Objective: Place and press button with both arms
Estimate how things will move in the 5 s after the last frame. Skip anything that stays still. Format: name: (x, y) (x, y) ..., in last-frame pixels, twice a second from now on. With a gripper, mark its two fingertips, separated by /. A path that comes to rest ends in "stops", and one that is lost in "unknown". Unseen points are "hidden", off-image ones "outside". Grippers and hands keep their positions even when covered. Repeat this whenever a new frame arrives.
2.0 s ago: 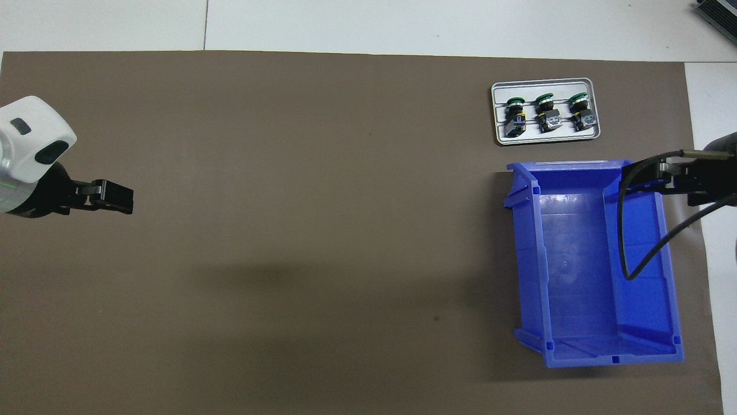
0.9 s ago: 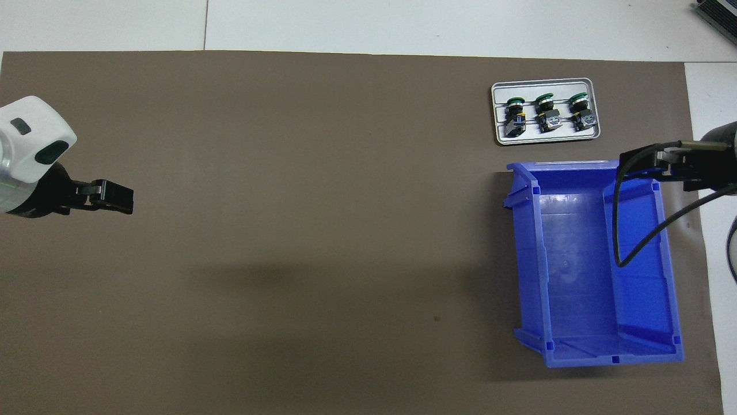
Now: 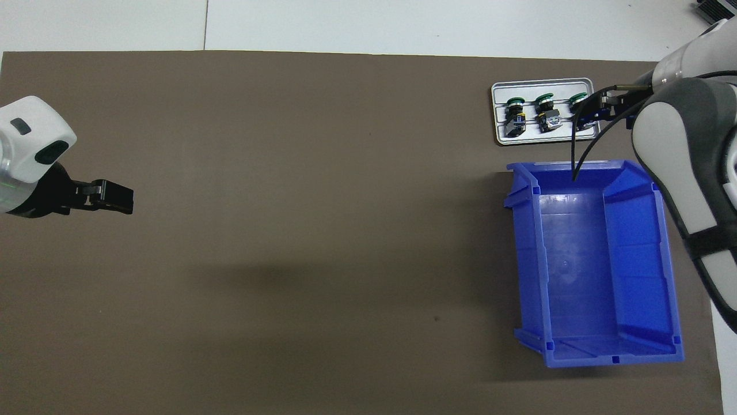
green-capped push button: (548, 113) (548, 113) (548, 113) (548, 113) (548, 113) hidden hidden (415, 141) hidden hidden hidden
robot's right gripper: (627, 123)/(580, 121) (600, 109)/(560, 111) (576, 102)/(542, 105) (567, 107)/(537, 110) (556, 114)/(538, 116) (564, 105)/(547, 105) (530, 118)/(513, 109) (446, 145)/(435, 128) (381, 177)/(376, 157) (337, 205)/(335, 185) (325, 230)/(323, 211)

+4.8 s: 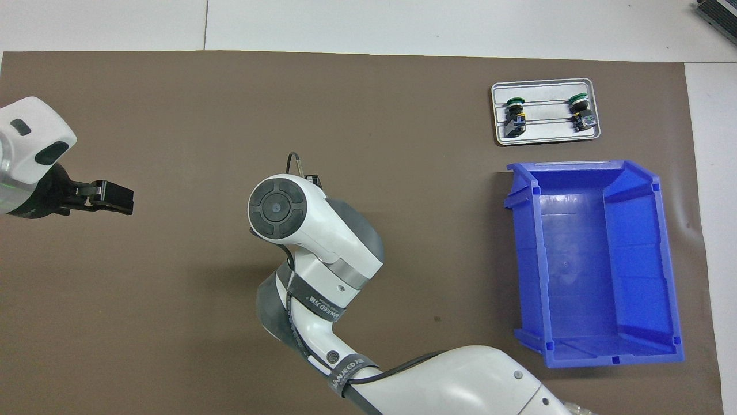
robot's left gripper: (126, 206)/(67, 207) (126, 206)/(67, 207) (126, 206)/(67, 207) (151, 204)/(92, 200) (173, 209)/(124, 180) (177, 234)/(167, 179) (169, 234)/(166, 178) (226, 231)/(221, 182) (321, 252)/(309, 211) (336, 253)/(323, 212) (348, 250)/(335, 212)
robot's right gripper: (323, 224)/(321, 204) (331, 239)/(329, 221) (335, 243)/(333, 206) (373, 219)/(367, 175) (454, 212)/(436, 164) (550, 229)/(510, 186) (650, 213)/(593, 189) (687, 202)/(623, 190) (704, 191)/(640, 184) (701, 195)/(637, 188) (694, 196)/(630, 190)

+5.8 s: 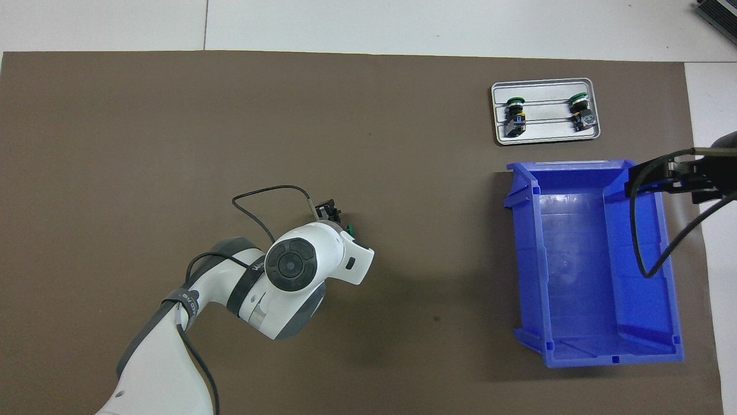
green-capped push button: (335, 235) (335, 235) (335, 234) (335, 232) (335, 232) hidden hidden hidden hidden hidden (278, 208)
robot's left gripper: (352, 250)/(338, 213) (352, 250)/(338, 213) (352, 247)/(342, 218) (349, 236)/(343, 220) (349, 234)/(343, 221) (350, 229)/(344, 216) (344, 227)/(338, 213) (326, 225)/(322, 211) (314, 229)/(311, 215) (295, 226)/(294, 211) (281, 214)/(279, 199)

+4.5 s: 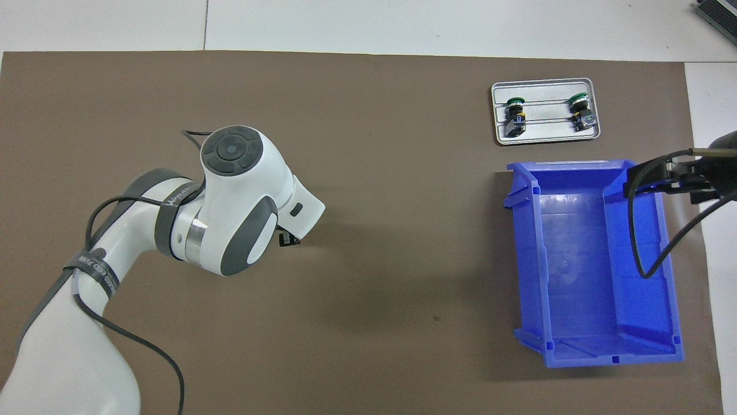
green-capped push button: hidden (278, 208) (274, 204) (278, 211) (281, 215) (285, 219) (288, 223) (294, 235) (293, 244) (282, 251) (272, 256)
robot's left gripper: (296, 226)/(294, 211) (282, 214)/(279, 199) (282, 212)/(279, 198) (286, 218)/(282, 204) (289, 222)/(285, 209) (295, 224)/(290, 211) (299, 226)/(293, 213) (305, 237)/(299, 223) (304, 246)/(299, 232) (296, 259)/(291, 244) (276, 257)/(271, 242)

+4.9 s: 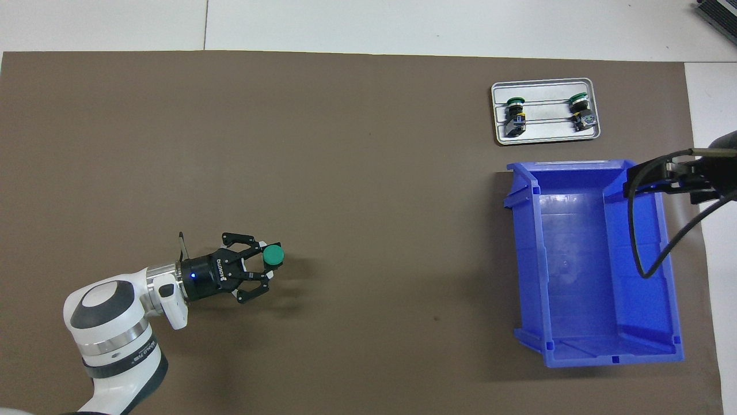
green-capped push button: (273, 256) (268, 258) (288, 259) (307, 260) (314, 262) (314, 263) stops
robot's left gripper: (282, 258)/(278, 243) (278, 260)/(273, 245) (282, 264)/(278, 249) (320, 261)/(314, 246) (328, 266)/(322, 251) (325, 267)/(318, 250) (325, 275)/(313, 245) (329, 289)/(314, 250) (323, 291)/(310, 253) (280, 277)/(266, 240) (212, 239)/(200, 201)

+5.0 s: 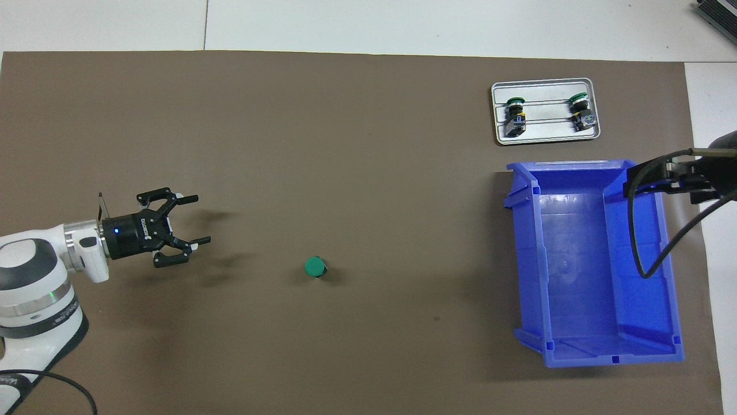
robot's left gripper: (208, 235)/(196, 197) (156, 196)/(149, 156) (180, 195)/(149, 157) (159, 200)/(99, 176) (75, 201)/(9, 195) (98, 197)/(39, 194) (100, 197)/(41, 194) (97, 197)/(37, 195) (117, 199)/(67, 195) (187, 214)/(186, 214) (288, 226)/(287, 226)

